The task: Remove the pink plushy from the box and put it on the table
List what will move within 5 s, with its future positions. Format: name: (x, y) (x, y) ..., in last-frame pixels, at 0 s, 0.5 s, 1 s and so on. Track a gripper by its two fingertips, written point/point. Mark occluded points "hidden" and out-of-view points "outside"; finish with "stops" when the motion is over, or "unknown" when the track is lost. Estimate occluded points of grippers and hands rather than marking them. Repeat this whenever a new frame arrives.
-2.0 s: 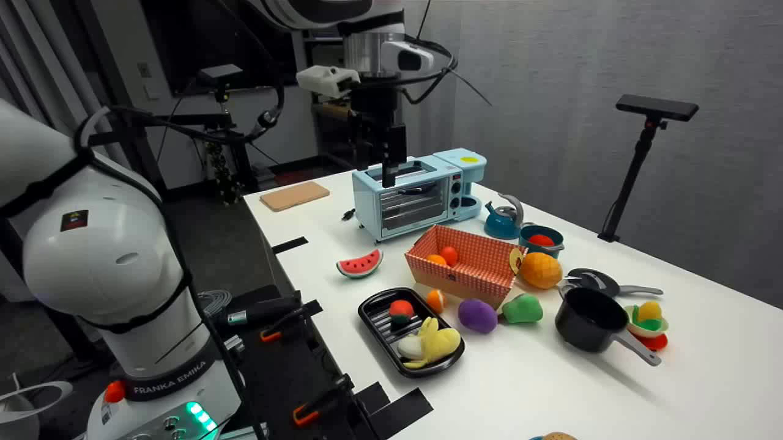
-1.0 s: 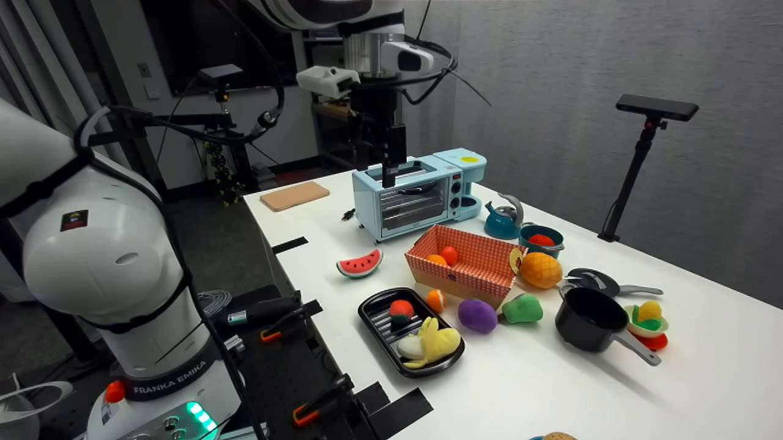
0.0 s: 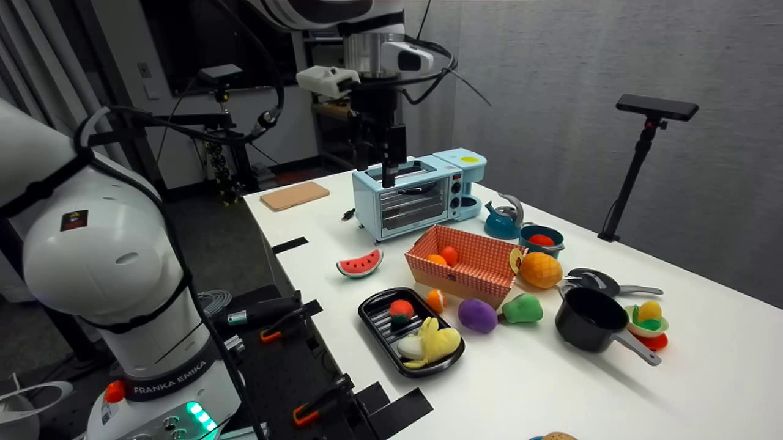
gripper: (390, 186)/(365, 171) (390, 186)/(365, 171) (390, 186)/(365, 171) (413, 182)/(389, 167) (448, 190)/(425, 174) (459, 207)/(440, 190) (485, 215)/(468, 197) (506, 226)/(489, 206) (493, 240)/(478, 218) (477, 252)/(463, 230) (474, 237)/(459, 217)

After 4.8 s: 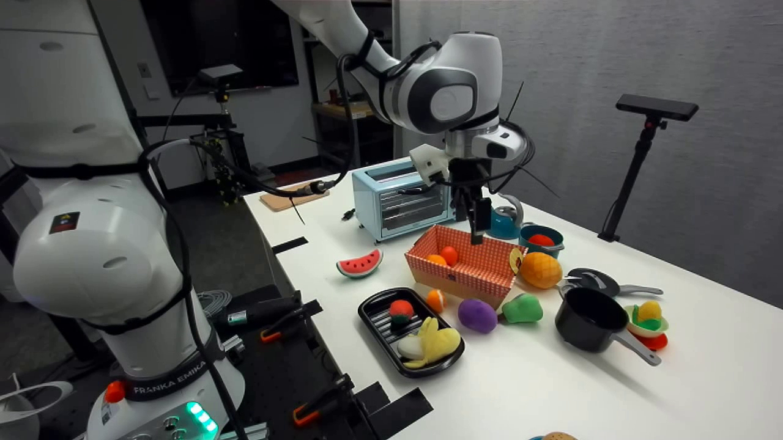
gripper: (477, 243)/(462, 221) (473, 237)/(458, 216) (479, 247)/(464, 225) (490, 274)/(476, 250) (499, 292)/(484, 268) (495, 295)/(480, 272) (488, 300)/(473, 276) (473, 313)/(460, 288) (471, 314)/(458, 289) (471, 314)/(458, 288) (467, 293)/(454, 270)

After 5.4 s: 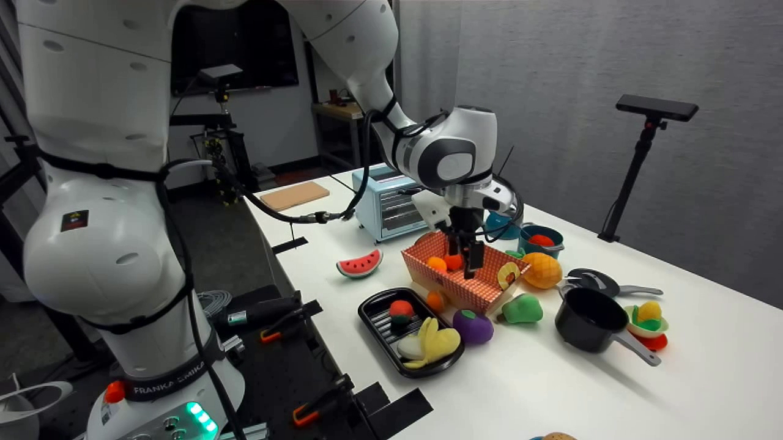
gripper: (468, 277)/(453, 255) (479, 275)/(463, 255) (479, 270)/(461, 254) (480, 266)/(462, 251) (477, 269)/(458, 255) (473, 263)/(454, 250) (471, 261)/(453, 249) (461, 253)/(442, 242) (462, 254)/(443, 243) (473, 268)/(454, 256) (473, 272)/(455, 261)

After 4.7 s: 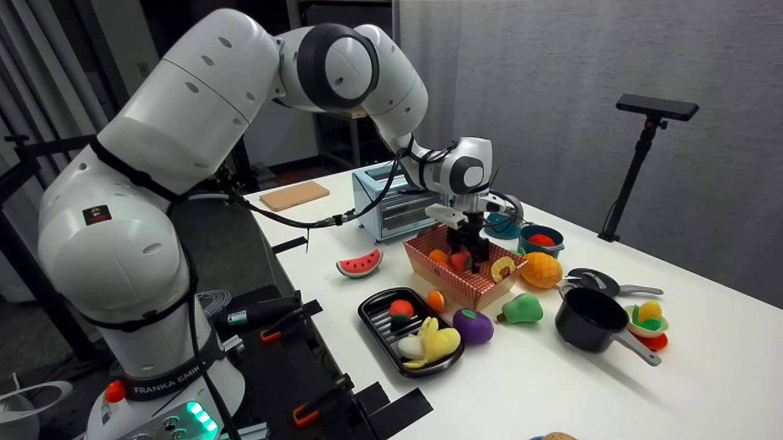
pink strawberry plushy: (460, 260) (461, 262) (465, 259) (474, 243) (477, 235) (475, 239) (473, 253) (464, 276) (456, 294) stops
gripper: (474, 272)/(455, 260) (471, 272)/(456, 262) (467, 269)/(463, 267) (475, 263)/(471, 261) (479, 256)/(475, 254) (476, 259)/(473, 256) (474, 271)/(471, 267) (466, 289)/(463, 283) (462, 307)/(455, 293) stops

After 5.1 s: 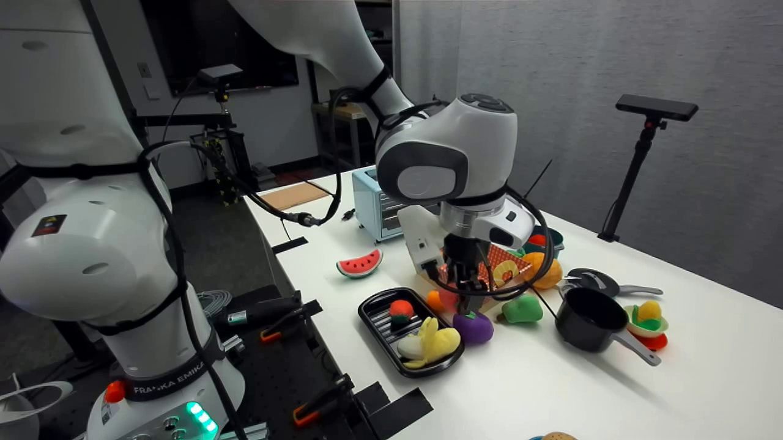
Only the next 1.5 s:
pink strawberry plushy: (454, 297) (452, 297) (443, 332) (427, 430)

